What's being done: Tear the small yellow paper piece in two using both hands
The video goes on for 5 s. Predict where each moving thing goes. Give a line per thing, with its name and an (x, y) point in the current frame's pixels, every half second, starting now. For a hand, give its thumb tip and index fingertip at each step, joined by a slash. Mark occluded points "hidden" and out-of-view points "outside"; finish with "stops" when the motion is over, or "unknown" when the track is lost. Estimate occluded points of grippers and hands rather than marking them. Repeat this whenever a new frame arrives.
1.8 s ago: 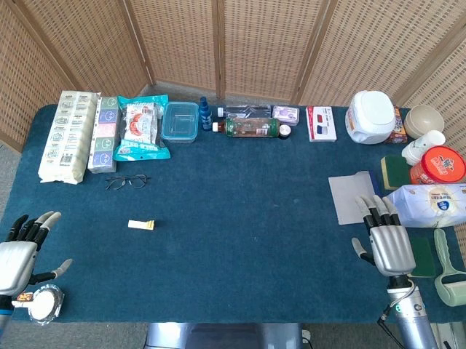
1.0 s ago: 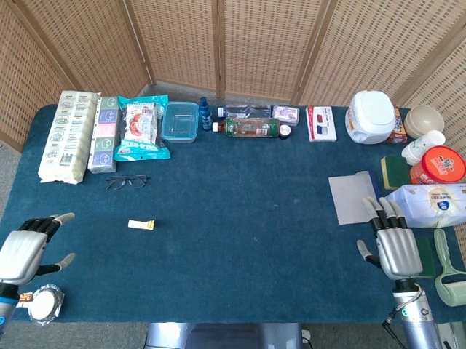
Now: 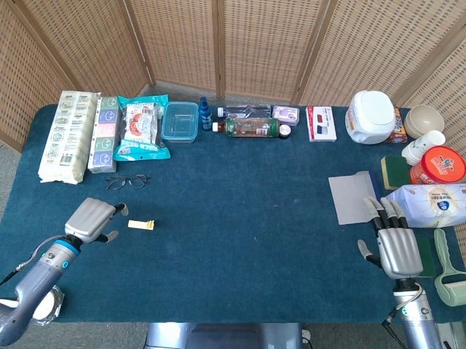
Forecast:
small yellow sticky note pad: (141, 225) (141, 225) (141, 225) (141, 225) (141, 225) (140, 225) (138, 222) (145, 217) (167, 215) (190, 217) (200, 219)
small yellow paper slip: (143, 225) (143, 225) (143, 225) (143, 225) (143, 225) (142, 226) (139, 223) (146, 217) (168, 216) (191, 218) (201, 220)
left robot hand: (117, 233)/(126, 214) (123, 232)/(130, 217) (130, 229)/(136, 217) (133, 228)/(137, 218) (134, 228)/(137, 219) (133, 228)/(136, 220) (130, 224)/(132, 218) (136, 218)/(140, 211) (158, 215)/(162, 209) (180, 215)/(185, 210) (190, 216)/(195, 211)
right robot hand: (360, 241)/(365, 198) (361, 241)/(366, 198) (365, 242)/(372, 200) (367, 243)/(375, 200) (369, 243)/(378, 201) (371, 244)/(380, 202) (367, 244)/(376, 201) (342, 245)/(349, 202) (307, 244)/(315, 220) (278, 240)/(286, 236) (271, 239)/(266, 216)

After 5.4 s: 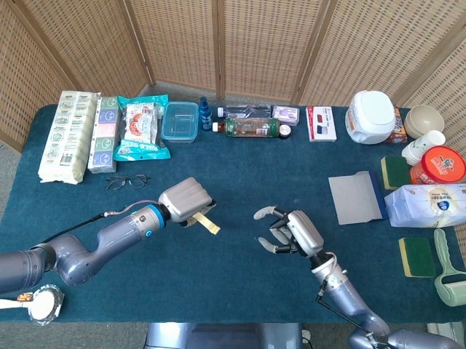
small yellow sticky note pad: (206, 222) (213, 226) (215, 228) (216, 229) (219, 230) (219, 230) (219, 230) (219, 230) (219, 231) (217, 231) (213, 230)
small yellow paper slip: (208, 224) (214, 228) (216, 230) (218, 231) (220, 231) (221, 231) (221, 231) (221, 232) (222, 232) stops
left robot hand: (197, 220)/(202, 214) (203, 222)/(208, 217) (205, 225)/(210, 219) (207, 226)/(211, 220) (209, 227)/(214, 220) (210, 227)/(214, 220) (210, 227)/(214, 220) (211, 228)/(215, 221) (211, 228)/(216, 222) (209, 229)/(214, 222) (206, 229)/(210, 222)
right robot hand: (259, 238)/(255, 217) (245, 241)/(239, 220) (237, 243)/(231, 224) (233, 243)/(227, 227) (231, 241)/(225, 227) (230, 241)/(225, 229) (229, 241)/(226, 232) (229, 241)/(228, 235) (229, 241)/(230, 237) stops

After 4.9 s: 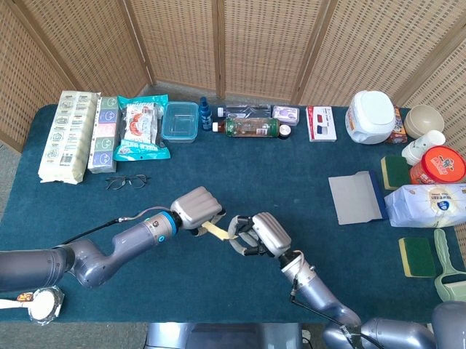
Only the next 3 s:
small yellow sticky note pad: (215, 230) (208, 230) (203, 225) (199, 216) (207, 216) stops
small yellow paper slip: (224, 234) (232, 238) (242, 246) (252, 254) stops
left robot hand: (207, 229)/(211, 222) (200, 228)/(205, 222) (195, 223)/(200, 216) (191, 215)/(196, 209) (190, 212)/(203, 197) (163, 210)/(179, 183) (103, 220)/(112, 188)
right robot hand: (231, 239)/(232, 236) (235, 239)/(235, 235) (244, 235)/(241, 226) (255, 230)/(248, 212) (263, 227)/(255, 207) (273, 227)/(265, 206) (289, 225)/(283, 202)

